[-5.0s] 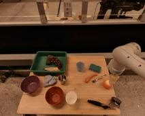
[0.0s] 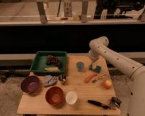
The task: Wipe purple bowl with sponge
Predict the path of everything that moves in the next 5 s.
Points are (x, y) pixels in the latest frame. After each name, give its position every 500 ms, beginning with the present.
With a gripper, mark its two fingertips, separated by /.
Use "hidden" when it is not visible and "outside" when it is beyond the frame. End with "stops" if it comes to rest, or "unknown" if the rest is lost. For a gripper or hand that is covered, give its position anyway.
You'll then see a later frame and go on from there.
robot's right gripper: (94, 67)/(86, 56) (94, 67)/(86, 56) (94, 67)/(86, 57) (94, 68)/(86, 57) (94, 68)/(86, 58) (94, 69)/(86, 58) (94, 69)/(86, 59) (94, 69)/(87, 59) stops

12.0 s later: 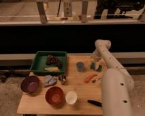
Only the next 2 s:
robot's right gripper: (96, 68)/(89, 58) (96, 67)/(90, 58) (94, 67)/(91, 57) (95, 68)/(93, 57) (96, 69)/(95, 59)

